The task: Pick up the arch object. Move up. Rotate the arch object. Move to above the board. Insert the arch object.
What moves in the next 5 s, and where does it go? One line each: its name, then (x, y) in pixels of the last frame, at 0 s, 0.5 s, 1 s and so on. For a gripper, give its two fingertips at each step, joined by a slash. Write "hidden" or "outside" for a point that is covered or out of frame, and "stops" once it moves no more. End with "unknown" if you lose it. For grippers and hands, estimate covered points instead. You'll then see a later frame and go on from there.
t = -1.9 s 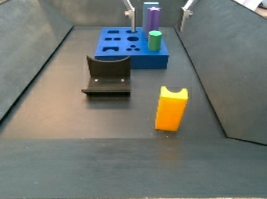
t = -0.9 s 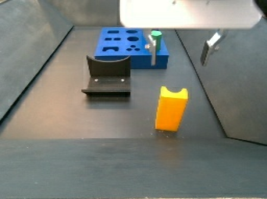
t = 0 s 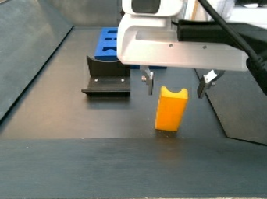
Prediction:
yellow-orange arch block: (171, 109) (171, 109) (171, 109) (179, 109) (182, 107) (186, 105) (189, 103) (191, 87) (184, 61) (181, 34) (181, 23)
gripper: (153, 92)/(196, 95) (156, 98)/(198, 101) (158, 103)/(199, 105) (166, 108)/(191, 109) (171, 107)/(190, 108) (176, 110)/(194, 110) (177, 101)/(197, 102) (179, 87)/(199, 88) (174, 60)/(193, 61) (171, 31)/(189, 31) outside

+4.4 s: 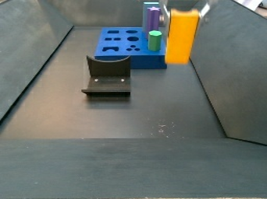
yellow-orange arch block: (181, 36) (181, 25) (181, 15) (181, 4) (180, 4) (179, 4) (179, 4) (179, 4) (179, 4) (179, 5) (179, 9)
gripper: (171, 37)/(190, 37) (170, 4)/(188, 4) outside outside outside outside outside outside outside outside outside

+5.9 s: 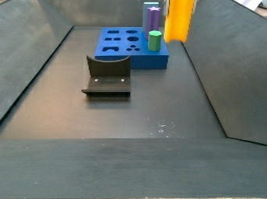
yellow-orange arch block: (179, 17) (176, 34) (172, 49) (171, 60) (170, 64) (170, 66) stops
gripper: (186, 13)/(170, 14) (182, 33)/(167, 34) (179, 47)/(164, 48) (176, 58)/(163, 59) (183, 64)/(154, 66) (185, 52)/(154, 53) (189, 38)/(157, 40) (186, 37)/(159, 43) (182, 35)/(164, 46) (177, 34)/(169, 47) (171, 34)/(175, 48)

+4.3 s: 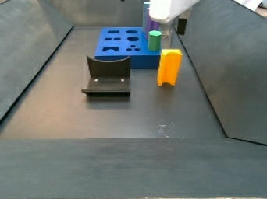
yellow-orange arch block: (169, 67) (169, 67) (169, 67) (169, 67) (169, 67) (169, 67) (169, 67) (169, 67) (169, 65) (169, 63) (168, 51)
gripper: (179, 34)/(167, 47) (174, 34)/(173, 48) (168, 34)/(179, 48) (163, 34)/(184, 47) (160, 36)/(188, 45) (157, 38)/(190, 43) (157, 40)/(190, 41) (157, 46)/(189, 46) (155, 59)/(186, 59) (162, 66)/(176, 66) (160, 51)/(174, 51)

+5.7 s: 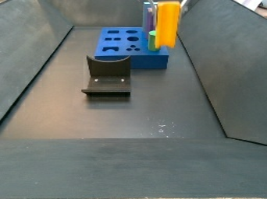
yellow-orange arch block: (167, 24) (167, 8) hidden hidden hidden hidden hidden hidden (125, 2) (118, 6) (112, 15)
gripper: (158, 25)/(173, 25) (159, 4)/(174, 4) outside outside outside outside outside outside outside (112, 3)/(124, 2) (106, 16)/(118, 16)

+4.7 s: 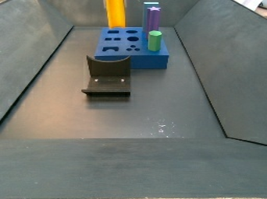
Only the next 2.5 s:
yellow-orange arch block: (116, 8) (110, 20) (105, 29) (107, 31) (108, 34) (110, 43)
gripper: (109, 6)/(122, 6) (103, 20)/(115, 20) (98, 28)/(110, 27) (100, 30)/(112, 30) (103, 33)/(115, 32) (104, 43)/(116, 42)

